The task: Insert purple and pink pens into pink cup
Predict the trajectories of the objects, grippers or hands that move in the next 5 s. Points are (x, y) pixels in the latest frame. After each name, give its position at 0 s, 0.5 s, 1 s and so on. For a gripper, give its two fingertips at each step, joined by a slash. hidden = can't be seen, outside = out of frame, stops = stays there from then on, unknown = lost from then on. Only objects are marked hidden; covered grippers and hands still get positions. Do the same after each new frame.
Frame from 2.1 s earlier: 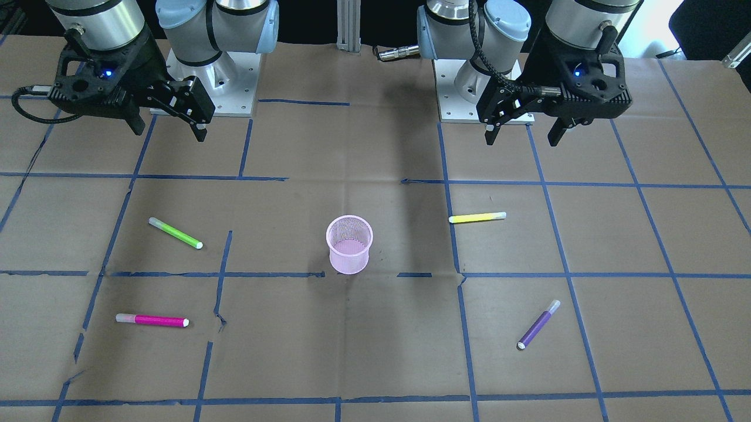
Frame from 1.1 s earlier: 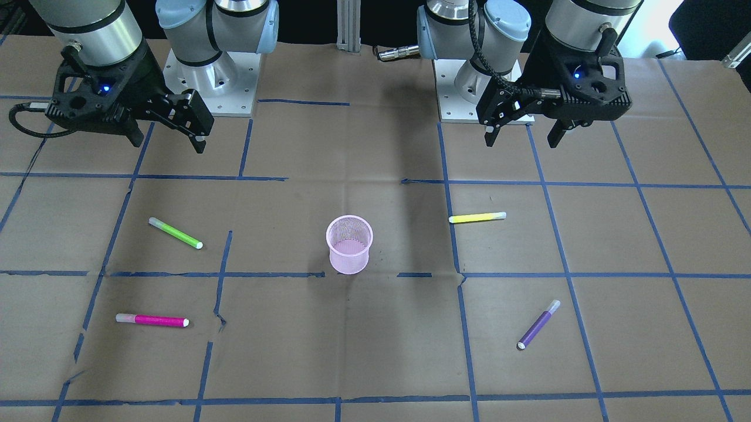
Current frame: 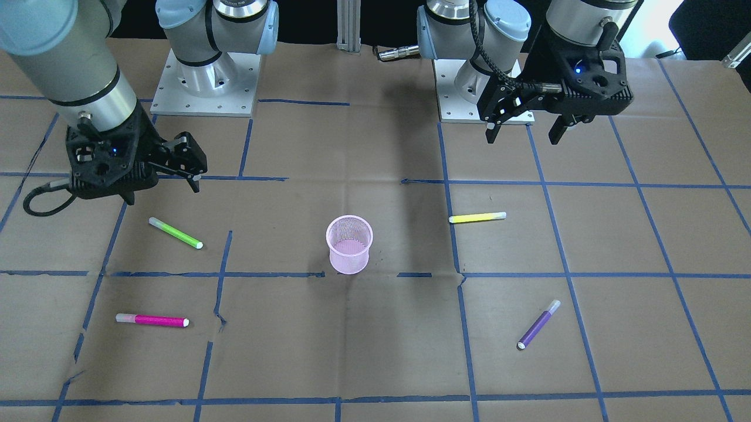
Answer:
robot's left gripper: (548, 142)/(490, 141) (550, 143)/(492, 141) (540, 182)/(485, 167) (539, 228)/(494, 197) (544, 284)/(505, 248) (545, 346)/(508, 308) (540, 364)/(508, 326) (540, 360)/(509, 324) (540, 356)/(512, 325) (531, 346)/(520, 333) (529, 339)/(523, 332)
robot's right gripper: (197, 188)/(138, 197) (139, 216)/(80, 246) (102, 248)/(54, 297) (99, 257)/(68, 311) (110, 265)/(89, 317) (130, 283)/(113, 332) (148, 300)/(133, 347) (158, 306)/(144, 353) (166, 305)/(150, 352) (174, 302)/(156, 347) (170, 302)/(153, 346)

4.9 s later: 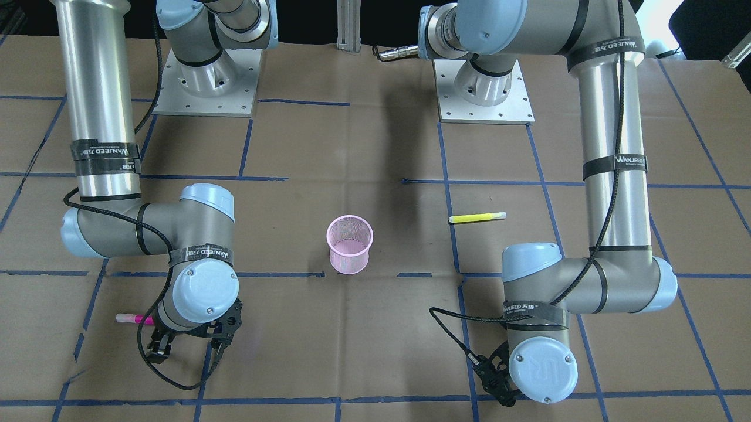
purple pen: hidden hidden hidden (401, 196) (384, 207) (366, 216) (347, 225) (347, 233) (346, 245) stops
pink pen: (153, 320) (153, 320) (153, 320) (150, 324) (149, 328) (126, 326) (103, 325) (131, 278) (169, 212) (173, 204) (177, 200)
robot's left gripper: (528, 340)/(522, 334) (526, 327)/(520, 320) (469, 285)/(463, 277) (409, 228)/(404, 219) (376, 204)/(372, 196) (341, 215)/(337, 206) (333, 225)/(330, 217) (335, 232)/(331, 223) (343, 247)/(329, 214) (354, 239)/(332, 195) (401, 216)/(362, 172)
robot's right gripper: (171, 302)/(154, 346) (167, 302)/(152, 347) (165, 306)/(153, 344) (160, 320)/(156, 332) (158, 325)/(156, 334) (137, 330)/(134, 339) (114, 321)/(110, 331) (148, 273)/(144, 282) (178, 215)/(175, 224) (180, 200)/(177, 209) (186, 198)/(183, 208)

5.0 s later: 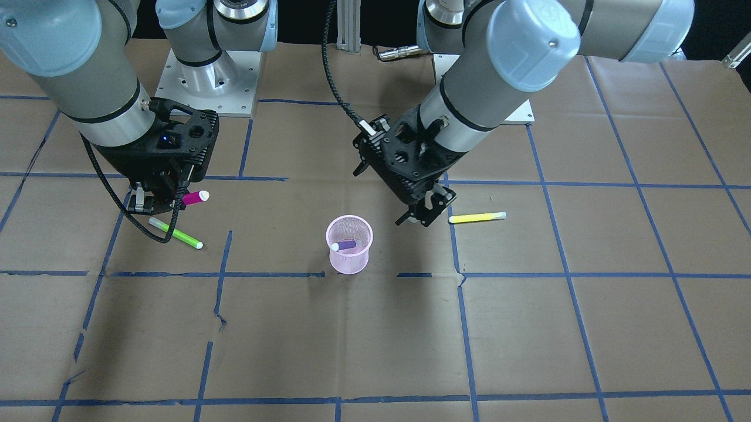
pink pen: (177, 200) (220, 200) (273, 202) (326, 204) (340, 207) (347, 211) (354, 215) (355, 225) (355, 235) (356, 242) (356, 243)
robot's left gripper: (401, 216)/(362, 172) (492, 191)/(441, 160) (551, 164)/(494, 152) (560, 154)/(503, 155) (557, 149)/(501, 151) (557, 152)/(501, 154) (561, 155)/(505, 157) stops
robot's right gripper: (186, 198)/(183, 208) (215, 196)/(212, 205) (275, 196)/(273, 204) (340, 201)/(338, 208) (370, 199)/(368, 206) (363, 208)/(360, 215) (362, 213)/(360, 220) (367, 224)/(364, 231) (375, 210)/(366, 238) (374, 201)/(352, 243) (309, 185)/(267, 219)

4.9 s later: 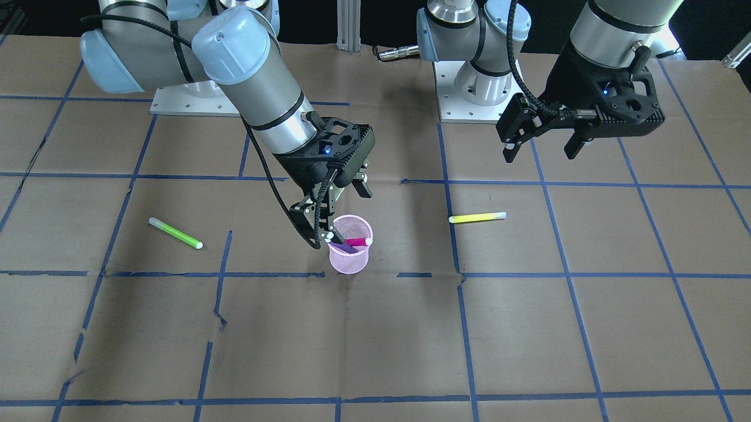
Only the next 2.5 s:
robot's right gripper: (337, 189)/(303, 228) (219, 178)/(160, 196) (175, 154)/(115, 150) (202, 147)/(143, 139) (196, 147)/(136, 139) (195, 146)/(135, 139)

